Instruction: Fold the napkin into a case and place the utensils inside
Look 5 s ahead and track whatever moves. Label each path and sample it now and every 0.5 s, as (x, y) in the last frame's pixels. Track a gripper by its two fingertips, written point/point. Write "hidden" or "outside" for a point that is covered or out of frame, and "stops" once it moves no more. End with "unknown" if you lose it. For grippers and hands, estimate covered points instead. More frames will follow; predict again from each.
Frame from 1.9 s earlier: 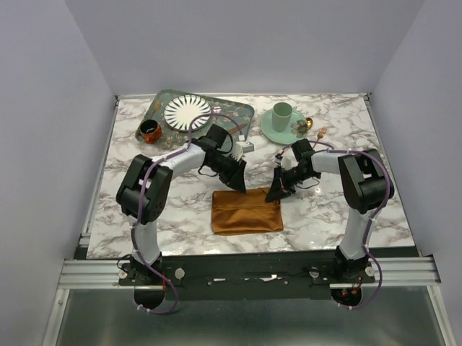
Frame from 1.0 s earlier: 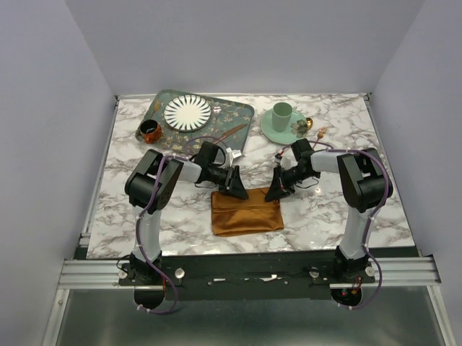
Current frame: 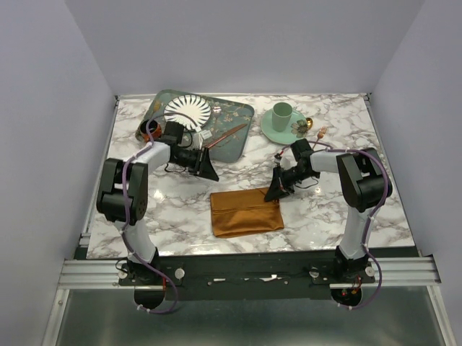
brown cloth napkin: (247, 213) (245, 211) (244, 209) (244, 209) (244, 209) (244, 208) (244, 208) (245, 208) (245, 202) stops
robot's left gripper: (217, 179)/(219, 179) (236, 203)/(237, 203) (235, 199)/(235, 199) (235, 199)/(235, 199) (227, 192)/(232, 196) (232, 214)/(232, 224) (238, 225)/(237, 232) (240, 225)/(240, 225) (245, 206)/(245, 206) (242, 197)/(242, 197) (241, 204)/(241, 204)

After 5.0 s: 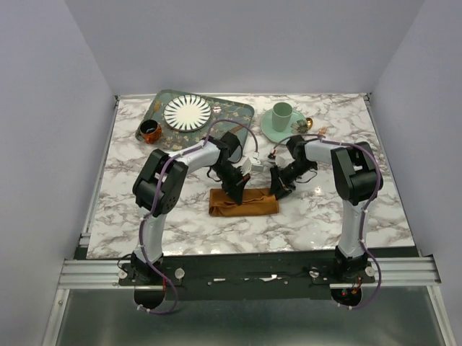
robot's left gripper: (241, 204)/(241, 204) (240, 206)/(240, 206) (239, 202)/(239, 202) (239, 202)/(239, 202) (239, 201)/(239, 201) (239, 199)/(239, 199) (236, 188)/(239, 191) (224, 185)/(228, 191) (228, 189)/(230, 193) (233, 192)/(235, 196) (234, 198)/(235, 200)
robot's right gripper: (269, 202)/(270, 202) (267, 207)/(268, 207) (268, 206)/(269, 206) (270, 196)/(273, 196) (271, 185)/(275, 184) (262, 196)/(264, 196) (263, 201)/(265, 201) stops

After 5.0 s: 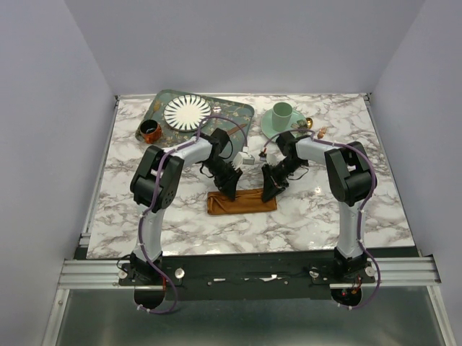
robot's left gripper: (234, 198)/(235, 200) (233, 205)/(233, 205) (235, 196)/(235, 196) (234, 197)/(234, 197) (224, 174)/(228, 177) (238, 203)/(242, 203) (235, 202)/(237, 200) (235, 202)/(237, 201) (233, 203)/(235, 202) (236, 197)/(239, 199) (252, 181)/(255, 190)
robot's right gripper: (263, 201)/(264, 201) (263, 206)/(264, 206) (262, 198)/(263, 198) (260, 198)/(262, 198) (259, 199)/(260, 199) (257, 200)/(259, 200) (256, 201)/(258, 202) (254, 206)/(257, 208) (255, 209)/(257, 211) (258, 194)/(260, 195) (273, 186)/(275, 187)

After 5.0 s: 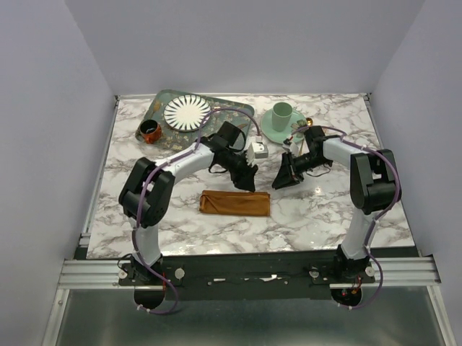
robot's left gripper: (252, 181)/(255, 190) (256, 191)/(256, 201) (257, 196)/(257, 201) (258, 197)/(258, 197) (252, 204)/(252, 204) (251, 202)/(251, 202) (250, 203)/(250, 203) (246, 208)/(246, 208) (242, 209)/(242, 209) stops
robot's right gripper: (273, 186)/(275, 187) (273, 187)/(276, 189) (274, 188)/(276, 190) (274, 188)/(276, 190) (268, 191)/(269, 192) (264, 196)/(265, 196) (256, 201)/(257, 201) (256, 202)/(257, 203) (257, 200)/(258, 200) (256, 194)/(258, 193) (254, 199)/(255, 198)

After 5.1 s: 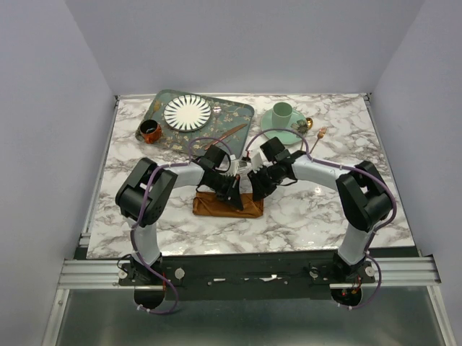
robot's left gripper: (242, 208)/(242, 208) (242, 208)/(242, 208) (242, 208)/(242, 208) (242, 207)/(242, 207) (242, 207)/(242, 207) (242, 207)/(242, 207) (242, 207)/(242, 207) (242, 207)/(242, 207) (244, 197)/(244, 197) stops

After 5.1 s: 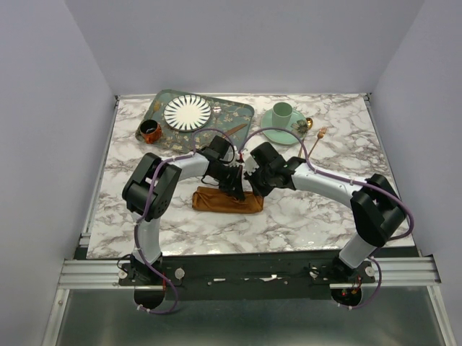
robot's left gripper: (244, 198)/(244, 198) (244, 198)/(244, 198) (244, 198)/(244, 198) (237, 183)/(240, 183) (249, 197)/(250, 196) (249, 198)/(250, 197) (249, 197)/(251, 196) (251, 194)/(252, 193) (254, 193)/(256, 192) (245, 195)/(249, 193) (233, 190)/(239, 186)

